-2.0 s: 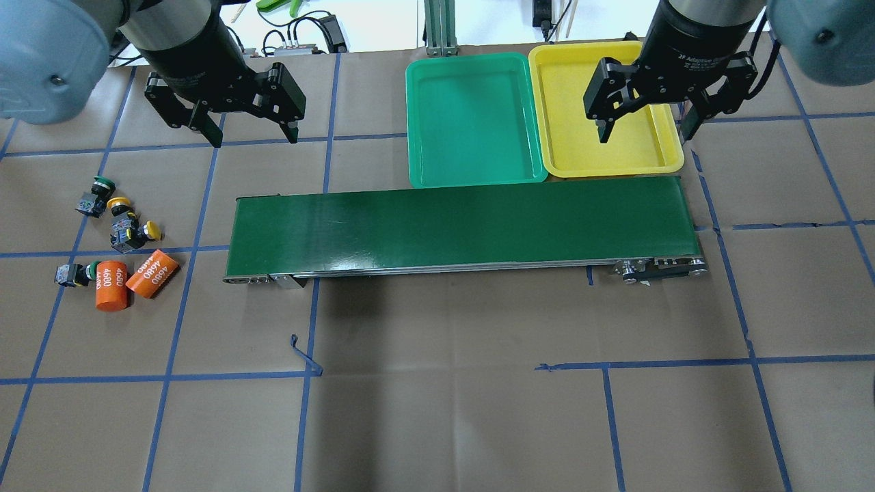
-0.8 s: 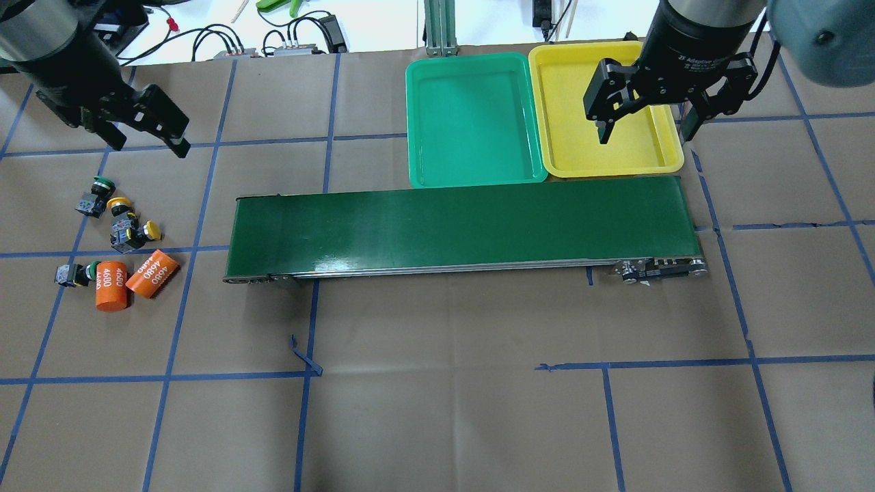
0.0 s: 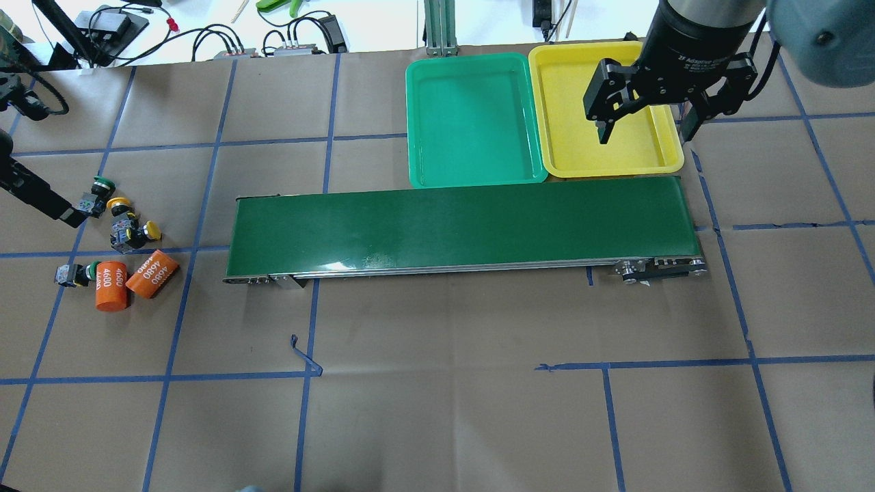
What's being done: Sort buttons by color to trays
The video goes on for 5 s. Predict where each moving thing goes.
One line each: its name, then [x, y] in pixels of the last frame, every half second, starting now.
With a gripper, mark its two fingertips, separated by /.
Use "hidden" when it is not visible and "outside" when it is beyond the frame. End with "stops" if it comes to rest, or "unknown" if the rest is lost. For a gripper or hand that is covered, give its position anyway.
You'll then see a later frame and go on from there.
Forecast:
green push button: [77, 275] [77, 275] [77, 275] [77, 275] [77, 275] [77, 270] [78, 251] [97, 207] [195, 185] [278, 204] [300, 228]
robot's left gripper: [48, 198]/[81, 222] [36, 210]/[54, 245] [46, 219]/[53, 257] [68, 232]/[66, 273] [88, 257]/[83, 297] [86, 264]/[83, 284] [79, 249]/[77, 269] [93, 206]/[92, 225] [204, 180]/[199, 200] [286, 198]/[281, 218] [298, 224]/[294, 244]
robot's right gripper: [604, 137]/[680, 135] [604, 137]/[680, 135] [605, 138]/[681, 136] [605, 138]/[681, 135] [605, 138]/[681, 136] [605, 138]/[681, 136] [605, 138]/[681, 136] [604, 139]/[680, 136] [604, 151]/[675, 138] [604, 181]/[660, 150] [607, 207]/[627, 157]

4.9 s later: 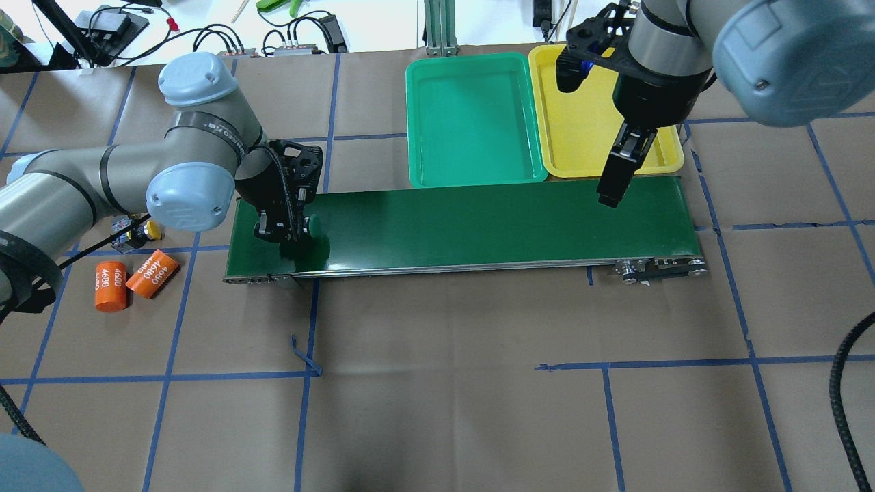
green push button: [295, 228] [320, 229] [344, 229] [371, 228] [398, 227] [426, 226] [454, 225] [481, 223] [510, 213] [536, 187] [519, 139]
orange cylinder marked 4680: [152, 273] [152, 273] [152, 273] [152, 273] [152, 273] [149, 266] [202, 235] [256, 227] [290, 234] [316, 236] [344, 234]
robot's left gripper: [298, 221]/[293, 241] [262, 208]/[256, 245] [161, 216]/[172, 255] [131, 245]/[154, 273] [140, 264]/[163, 287] [146, 264]/[160, 278] [186, 221]/[197, 240] [260, 223]/[262, 246] [282, 222]/[281, 252] [253, 202]/[258, 246] [166, 206]/[182, 245]
robot's right gripper: [606, 202]/[633, 154] [607, 210]/[606, 157] [600, 201]/[595, 146] [583, 200]/[578, 147] [561, 199]/[557, 147] [498, 204]/[498, 155] [461, 217]/[463, 170] [467, 233]/[470, 190] [510, 231]/[512, 198] [537, 202]/[537, 182] [525, 150]/[525, 129]

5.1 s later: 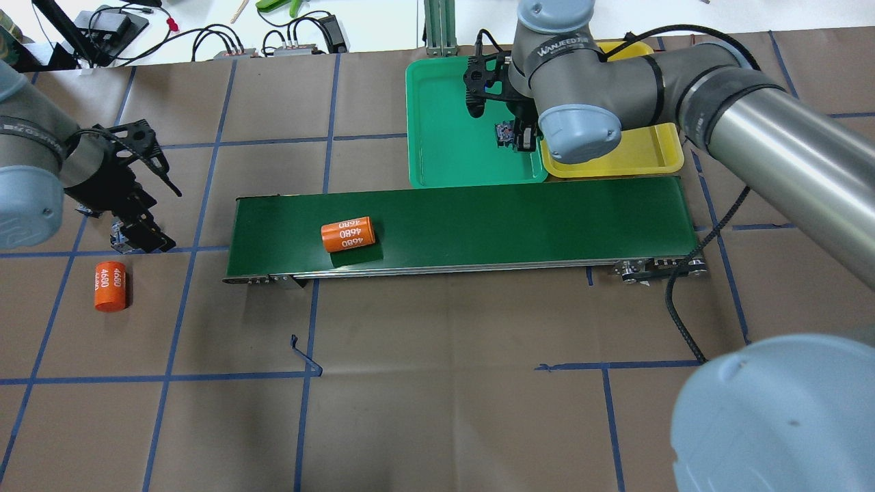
green push button: [517, 133] [478, 133] [474, 159] stops
orange cylinder marked 4680: [347, 234] [377, 232] [405, 231] [434, 229] [463, 228] [492, 226] [521, 224] [551, 224] [580, 223] [610, 222] [641, 220]
orange cylinder marked 4680: [111, 286] [111, 286] [111, 286] [112, 286] [109, 285] [95, 279] [121, 233] [208, 217] [280, 221] [310, 223] [335, 224]
robot's left gripper: [155, 208]/[173, 246] [90, 231]/[125, 254] [75, 260]/[115, 269] [93, 281]/[130, 283] [106, 287]/[130, 289] [88, 277]/[113, 281] [114, 228]/[135, 241] [206, 207]/[217, 227] [284, 213]/[285, 237] [296, 212]/[297, 237] [213, 188]/[222, 230]
robot's right gripper: [519, 146]/[519, 126] [480, 145]/[480, 123] [478, 149]/[478, 107] [501, 151]/[503, 104] [521, 168]/[522, 115] [522, 184]/[523, 132] stops

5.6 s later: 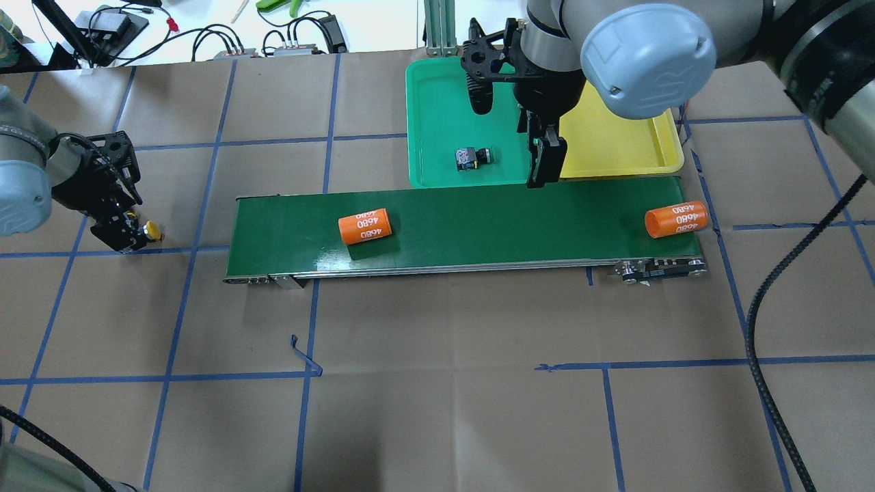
orange cylinder marked 4680: [677, 219] [714, 221] [751, 223] [751, 221] [749, 219] [749, 219] [749, 219] [749, 219] [749, 219] [749, 219] hidden
orange cylinder marked 4680: [364, 225] [393, 224] [423, 223] [451, 221] [480, 220] [508, 220] [539, 219] [569, 216] [599, 215] [628, 213] [658, 212]
yellow push button: [137, 236] [137, 236] [137, 236] [162, 221] [187, 206] [258, 217] [309, 230] [337, 228] [365, 227] [393, 224] [423, 223]
robot's left gripper: [133, 207]/[143, 245] [130, 213]/[138, 250] [144, 223]/[149, 256] [152, 227]/[154, 240] [198, 202]/[197, 217] [270, 212]/[267, 228] [305, 220]/[304, 239] [227, 197]/[221, 240] [170, 186]/[151, 228] [141, 191]/[116, 230] [136, 192]/[107, 229]
robot's right gripper: [533, 184]/[525, 133] [536, 185]/[526, 134] [542, 208]/[531, 155] [539, 206]/[529, 153] [538, 206]/[528, 152] [536, 207]/[528, 153] [536, 207]/[528, 153] [536, 207]/[529, 153] [529, 202]/[524, 148] [486, 195]/[488, 145] [440, 209]/[447, 163]

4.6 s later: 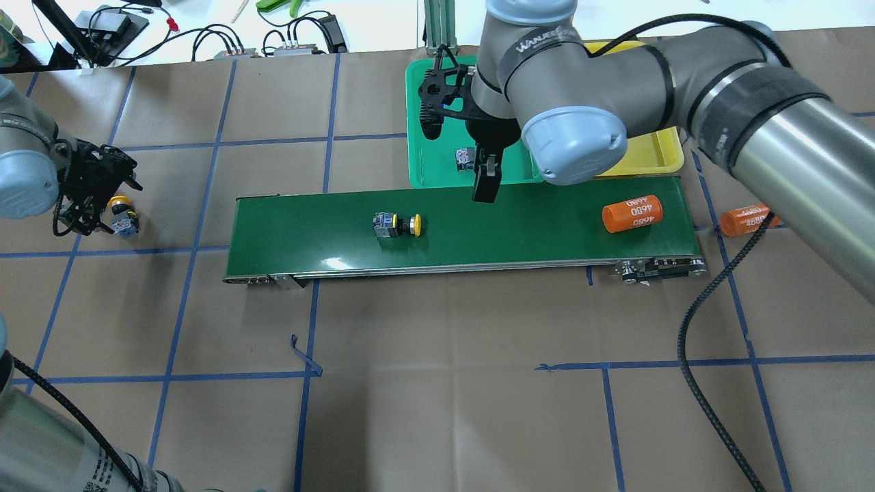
orange cylinder marked 4680: [632, 213] [661, 212] [681, 212] hidden [695, 194] [691, 179] stops
yellow push button: [396, 224] [426, 223] [455, 221] [484, 221] [511, 216] [539, 195] [572, 161] [587, 160] [597, 159] [597, 159] hidden
yellow push button: [123, 217] [123, 217] [123, 217] [123, 217] [121, 217] [121, 214] [147, 212] [213, 221] [271, 229] [299, 231] [326, 230]
robot's left gripper: [139, 191]/[112, 231] [137, 192]/[108, 229] [139, 195]/[110, 231] [136, 201]/[108, 236] [137, 206]/[113, 238] [128, 211]/[116, 232] [161, 204]/[157, 225] [247, 214]/[250, 235] [268, 221]/[273, 245] [214, 196]/[227, 233] [140, 180]/[165, 207]
robot's right gripper: [479, 196]/[482, 146] [439, 211]/[446, 165] [451, 235]/[456, 190] [472, 237]/[476, 195] [503, 225]/[504, 210] [530, 204]/[530, 188] [574, 156]/[572, 140] [597, 142]/[595, 127] [601, 146]/[595, 104] [562, 153]/[564, 105] [505, 181]/[514, 131]

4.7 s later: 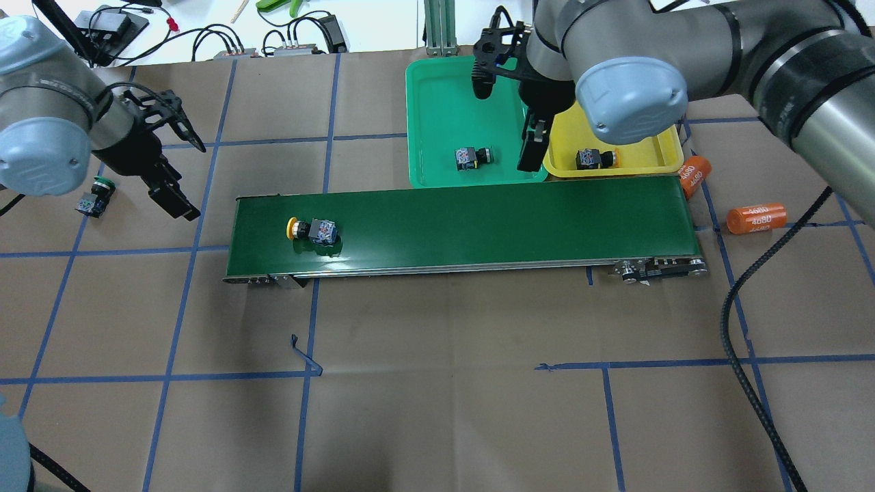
yellow push button: [312, 231] [338, 230] [366, 229] [394, 227] [423, 225] [453, 223] [482, 222] [512, 214] [559, 166] [591, 120] [601, 109]
green push button: [96, 197] [96, 197] [96, 197] [96, 197] [101, 192] [109, 185] [200, 178] [288, 186] [321, 219] [344, 230] [375, 231]
robot's left gripper: [178, 184]/[196, 217] [112, 181]/[140, 204] [73, 173]/[105, 192] [76, 191]/[107, 207] [79, 202]/[103, 214] [96, 193]/[109, 201] [184, 170]/[192, 184] [280, 187]/[280, 204] [315, 221]/[312, 239] [315, 204]/[311, 239] [275, 180]/[295, 220]
robot's right gripper: [527, 166]/[535, 117] [500, 192]/[506, 142] [502, 200]/[496, 149] [495, 214]/[487, 165] [463, 228]/[460, 180] [454, 243]/[452, 198] [482, 250]/[480, 210] [511, 230]/[510, 209] [560, 181]/[557, 159] [591, 121]/[586, 101] [599, 117]/[594, 98]

